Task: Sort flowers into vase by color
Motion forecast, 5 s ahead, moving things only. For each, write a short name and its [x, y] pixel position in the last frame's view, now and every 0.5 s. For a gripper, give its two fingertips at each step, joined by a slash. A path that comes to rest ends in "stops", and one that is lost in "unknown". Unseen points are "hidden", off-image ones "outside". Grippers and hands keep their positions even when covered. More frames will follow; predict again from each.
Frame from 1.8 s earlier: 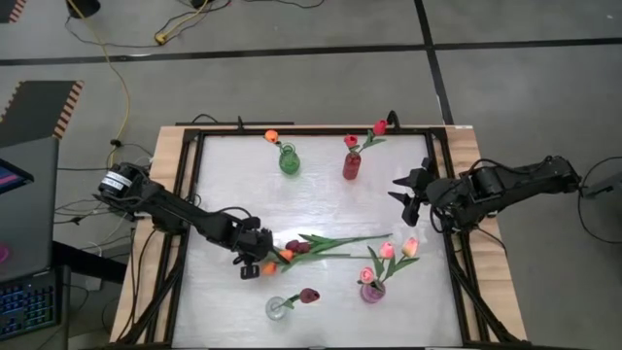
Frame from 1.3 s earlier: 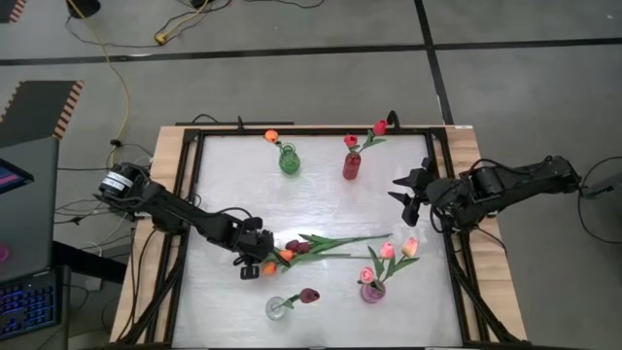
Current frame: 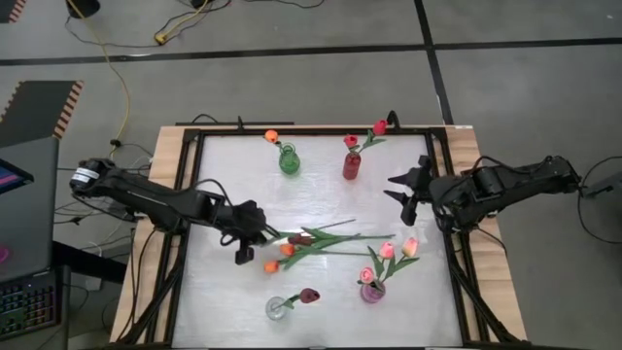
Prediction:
red tulip: [294, 232] [300, 219] [302, 200] [305, 194] [308, 190] [309, 190] [336, 207] [360, 205] [363, 198] stops
robot's left gripper: [266, 242]/[266, 242] [283, 234]/[283, 234] [292, 216]/[292, 216] [297, 196]/[297, 196] [295, 208]/[295, 208] [297, 205]/[297, 205] [325, 221]/[325, 221] [346, 216]/[346, 216] [347, 208]/[347, 208] stops
robot's right gripper: [384, 191]/[389, 180] [378, 187]/[381, 173] [376, 180]/[380, 165] [366, 183]/[369, 169] [363, 185]/[366, 171] [362, 187]/[365, 173] [362, 190]/[364, 176] [365, 205]/[366, 192] [367, 202]/[367, 188] [366, 197]/[366, 185] [363, 193]/[363, 185]

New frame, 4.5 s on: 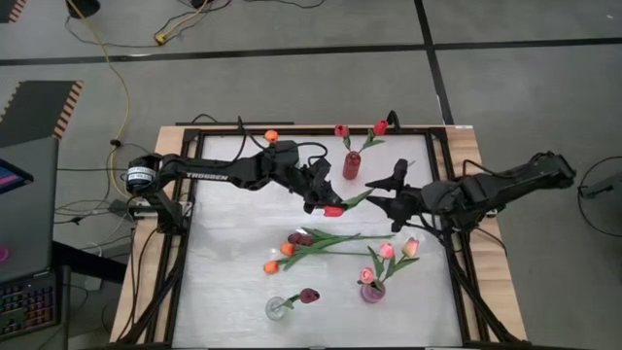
red tulip: [363, 195] [363, 195] [363, 195] [363, 198] [373, 190] [386, 178] [387, 169] [389, 153] [381, 145] [374, 137] [364, 136]
robot's left gripper: [347, 207]/[347, 207] [347, 207]/[347, 207] [349, 203]/[349, 203] [347, 201]/[346, 203] [337, 181]/[335, 185] [300, 174]/[300, 181] [278, 187]/[279, 193] stops
robot's right gripper: [366, 197]/[366, 185] [363, 193]/[363, 185] [363, 189]/[363, 188] [363, 190]/[363, 189] [370, 187]/[370, 186] [386, 173]/[386, 172] [382, 169]/[382, 168] [380, 152]/[381, 151] [371, 142]/[371, 141] [369, 136]/[369, 135] [357, 132]/[358, 131]

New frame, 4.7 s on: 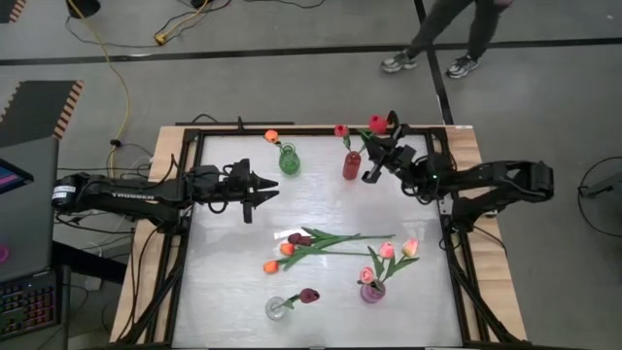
red tulip: [368, 138] [361, 135] [358, 133] [356, 133] [355, 133] [355, 134] [356, 144] stops
robot's right gripper: [362, 134]/[362, 133] [356, 132]/[357, 131] [355, 130]/[356, 129] [352, 133]/[353, 132] [354, 131]/[355, 129] [351, 133]/[354, 130] [347, 141]/[353, 132] [349, 144]/[359, 135] [358, 146]/[369, 138] [360, 170]/[369, 160] [359, 186]/[367, 175]

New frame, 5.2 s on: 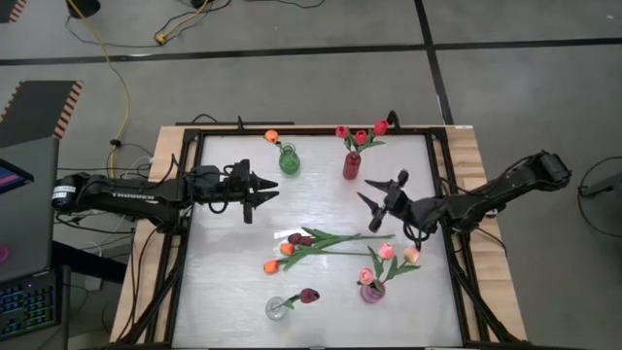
dark purple tulip: [322, 236] [322, 236] [322, 236] [322, 236] [322, 236] [322, 236] [322, 236] [322, 236] [322, 236] [317, 226] [308, 203]
purple glass vase with pink tulips: [373, 290] [372, 291] [367, 296] [361, 301] [355, 306] stops
robot's right gripper: [358, 191]/[365, 180] [357, 206]/[362, 194] [352, 220]/[355, 208] [349, 214]/[353, 202] [346, 221]/[348, 210] [342, 234]/[344, 224] [343, 239]/[345, 230] [346, 237]/[347, 231] [346, 237]/[346, 234] [340, 232]/[340, 231] [332, 211]/[332, 210]

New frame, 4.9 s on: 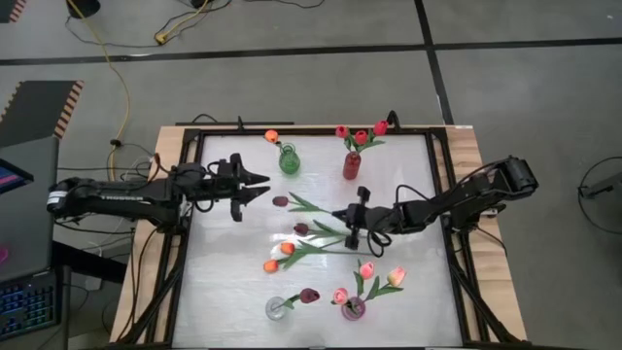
dark purple tulip: [309, 207] [301, 188] [298, 182] [295, 177] [293, 172] [288, 180] [286, 184] [286, 186] [286, 182] stops
robot's left gripper: [270, 180]/[270, 187] [275, 186]/[275, 193] [290, 190]/[291, 196] [296, 190]/[297, 197] [290, 175]/[293, 180] [292, 180]/[294, 186] [301, 184]/[302, 192] [310, 188]/[311, 190] [309, 181]/[309, 182] stops
robot's right gripper: [333, 215]/[333, 214] [326, 197]/[326, 196] [319, 192]/[320, 191] [320, 183]/[321, 182] [318, 181]/[319, 180] [313, 187]/[313, 186] [310, 189]/[310, 188] [310, 189]/[310, 188] [310, 187]/[311, 186] stops

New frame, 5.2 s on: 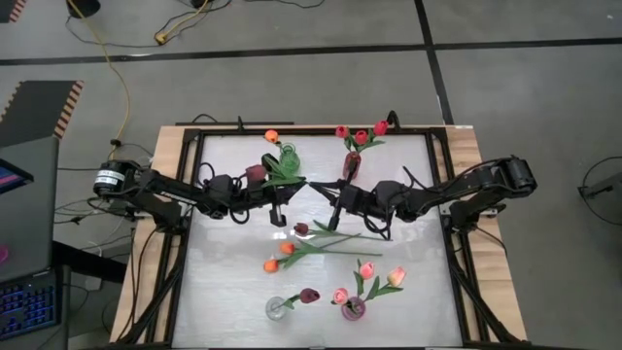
dark purple tulip: [284, 181] [279, 188] [251, 209] [232, 242] [236, 261] [245, 270] [253, 277] [260, 281] [265, 285] stops
robot's left gripper: [306, 180]/[306, 182] [304, 185]/[304, 185] [269, 212]/[269, 212] [248, 255]/[248, 256] [250, 275]/[250, 275] [257, 281]/[257, 282] [266, 283]/[262, 291] [260, 280]/[253, 292] [259, 269]/[254, 281] [267, 253]/[264, 264] [270, 241]/[269, 252]
robot's right gripper: [311, 184]/[311, 183] [310, 188]/[313, 181] [316, 201]/[322, 188] [320, 208]/[325, 196] [322, 209]/[326, 197] [324, 211]/[329, 199] [324, 211]/[329, 199] [325, 212]/[329, 199] [331, 216]/[335, 204] [341, 228]/[343, 217] [345, 233]/[348, 222]

